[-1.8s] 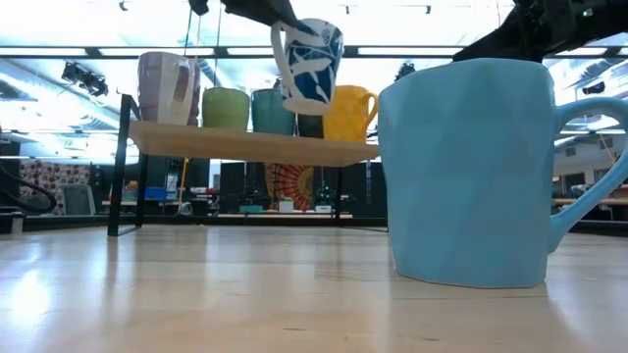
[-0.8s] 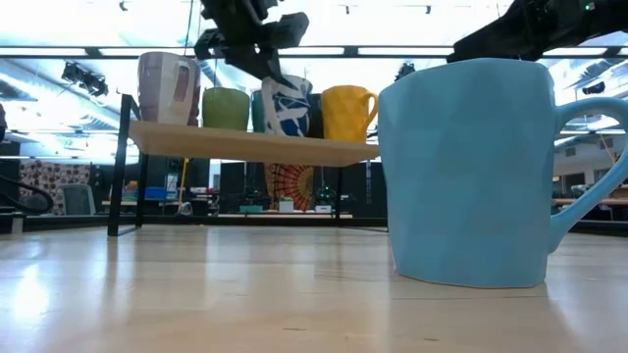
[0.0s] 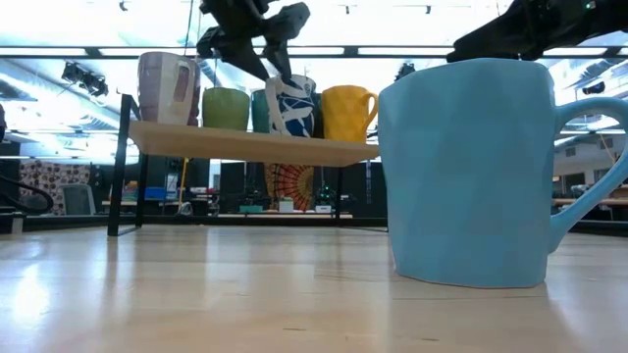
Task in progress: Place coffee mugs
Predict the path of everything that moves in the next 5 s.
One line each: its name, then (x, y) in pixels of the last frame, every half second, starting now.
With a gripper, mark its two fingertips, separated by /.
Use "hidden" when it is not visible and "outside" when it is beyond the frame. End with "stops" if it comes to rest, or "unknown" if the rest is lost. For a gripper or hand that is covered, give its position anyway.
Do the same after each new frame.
robot's left gripper: (269, 79)/(288, 76) (271, 44)/(291, 38) outside (243, 20)/(250, 15) (208, 49)/(210, 54) (197, 32)/(193, 38) (179, 38)/(164, 35) (191, 57)/(184, 55) (191, 49)/(185, 46) (165, 38)/(146, 33) (155, 40)/(132, 34)
robot's right gripper: (454, 45)/(446, 58) (453, 43)/(446, 56) (438, 24)/(432, 40) (381, 39)/(379, 49) (318, 48)/(319, 50) (291, 47)/(294, 47) (287, 39)/(289, 40) (284, 27)/(290, 29) (267, 48)/(278, 37) (249, 72)/(257, 53) (252, 72)/(263, 55)

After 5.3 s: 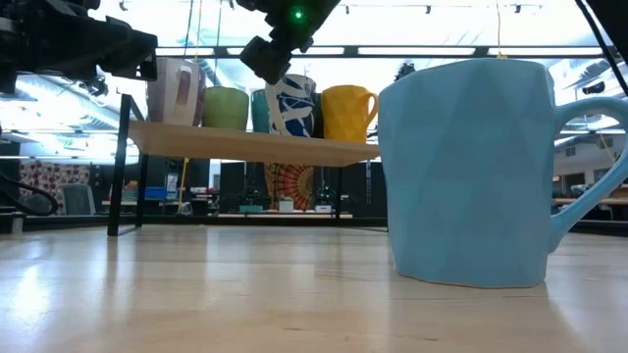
robot's right gripper: (261, 71)/(275, 56) (276, 83)/(288, 65) (285, 91)/(296, 74) (290, 93)/(301, 76) (294, 80)/(307, 68) (303, 76)/(315, 62) (279, 76)/(291, 65) (298, 80)/(308, 66) (305, 82)/(314, 67) (329, 54)/(339, 43) (365, 69)/(376, 61)

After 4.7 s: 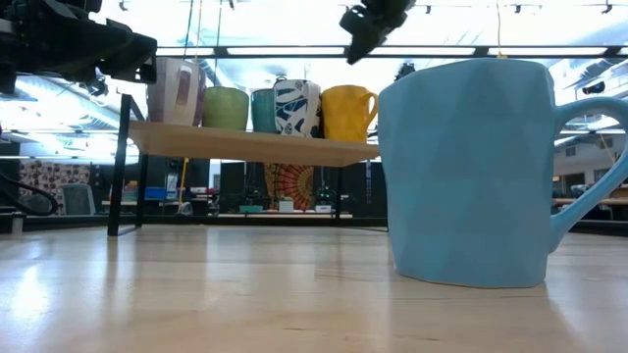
robot's left gripper: (153, 43)/(129, 36) (155, 45)/(132, 38) (155, 46)/(132, 40) (155, 46)/(132, 40) (155, 46)/(132, 40) (155, 47)/(132, 40) (155, 47)/(132, 40) (160, 42)/(139, 35) (181, 51)/(166, 41) (180, 47)/(162, 32) (164, 43)/(145, 21)
robot's right gripper: (350, 61)/(360, 51) (367, 66)/(380, 61) (361, 77)/(374, 77) (361, 88)/(376, 91) (354, 107)/(370, 108) (354, 107)/(370, 108) (358, 90)/(373, 92) (376, 61)/(389, 64) (388, 55)/(384, 62) (395, 86)/(387, 90) (451, 43)/(436, 64)

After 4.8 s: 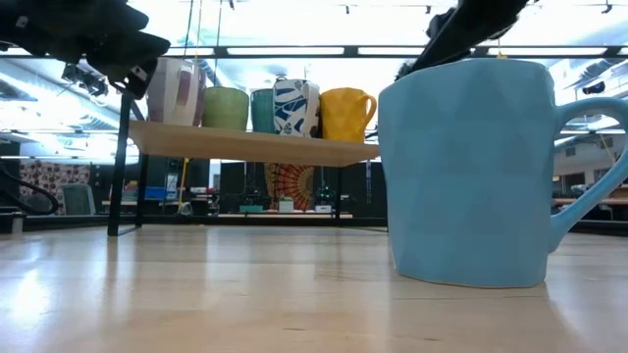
light blue faceted mug: (481, 172) (481, 172) (481, 172) (481, 172) (480, 172) (482, 172) (432, 143) (358, 129) (289, 98) (252, 59) (246, 66)
robot's left gripper: (165, 43)/(145, 22) (164, 44)/(145, 21) (166, 51)/(148, 29) (165, 56)/(147, 35) (164, 58)/(147, 37) (164, 58)/(147, 37) (164, 58)/(147, 37) (168, 60)/(151, 40) (116, 32)/(82, 4) (93, 3)/outside (101, 37)/(61, 15)
robot's right gripper: (423, 60)/(411, 73) (494, 21)/(469, 51) (588, 5)/(527, 60) outside/(604, 139) outside/(575, 163) (604, 117)/(573, 151) (523, 106)/(512, 123) (416, 98)/(413, 111) (331, 78)/(331, 87) (277, 49)/(280, 56) (249, 55)/(253, 61)

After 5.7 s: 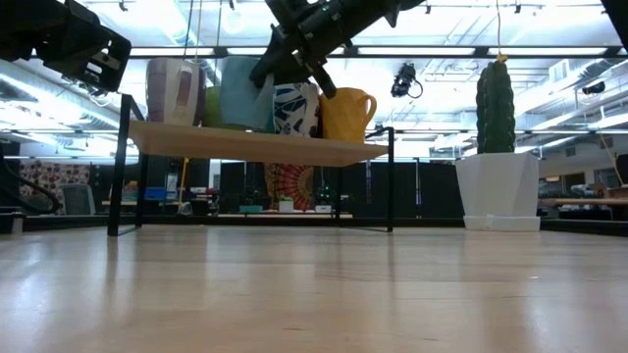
robot's left gripper: (102, 35)/(62, 13) (102, 35)/(62, 12) (102, 34)/(62, 12) (102, 34)/(62, 12) (102, 34)/(62, 11) (102, 34)/(62, 11) (102, 35)/(62, 11) (99, 29)/(58, 5) outside outside (154, 1)/outside
robot's right gripper: (254, 72)/(258, 78) (250, 68)/(256, 76) (251, 69)/(257, 77) (242, 55)/(255, 75) (244, 60)/(261, 83) (246, 63)/(263, 83) (256, 63)/(275, 76) (262, 50)/(278, 50) (359, 10)/(367, 17) (419, 25)/(423, 35) (455, 33)/(456, 46)

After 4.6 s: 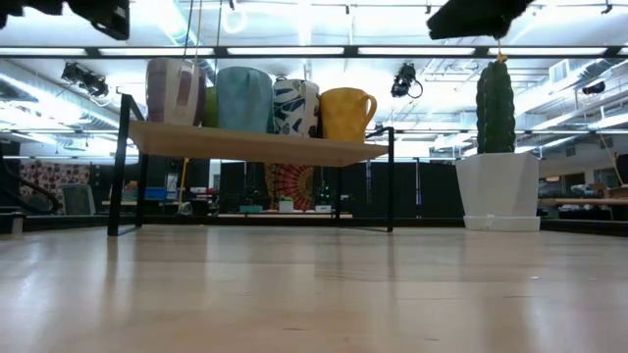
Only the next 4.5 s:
robot's left gripper: outside (156, 10)/outside (157, 39)/(142, 27) (154, 40)/(140, 29) (154, 44)/(141, 34) stops
robot's right gripper: (427, 25)/(429, 35) (461, 35)/(462, 49) (479, 44)/(477, 57) (465, 77)/(465, 84) (464, 90)/(464, 95) stops

